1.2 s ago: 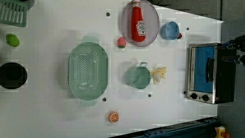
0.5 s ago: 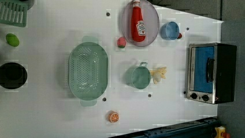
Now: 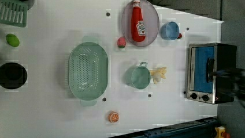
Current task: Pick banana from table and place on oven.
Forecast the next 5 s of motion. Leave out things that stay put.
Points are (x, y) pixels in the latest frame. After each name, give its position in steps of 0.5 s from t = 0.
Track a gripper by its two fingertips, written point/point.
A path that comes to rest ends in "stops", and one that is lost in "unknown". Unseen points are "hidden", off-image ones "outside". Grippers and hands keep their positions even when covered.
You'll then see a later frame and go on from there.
peeled toy banana: (158, 74) (158, 74) (158, 74) (158, 74) (157, 74) (176, 71) (223, 69) (235, 76) (236, 77) (239, 75) (233, 73)
black two-finger gripper: (209, 74)/(218, 89) (169, 70)/(179, 82) (163, 70)/(172, 79) (158, 70)/(165, 77) (153, 70)/(159, 75) (172, 68)/(179, 74) (219, 63)/(227, 72) (232, 70)/(240, 77) (232, 72)/(239, 79) (235, 69)/(243, 76) (235, 66)/(244, 77)

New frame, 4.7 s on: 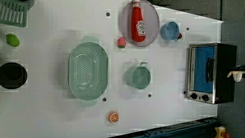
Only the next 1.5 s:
peeled toy banana: (237, 75) (229, 72) stops

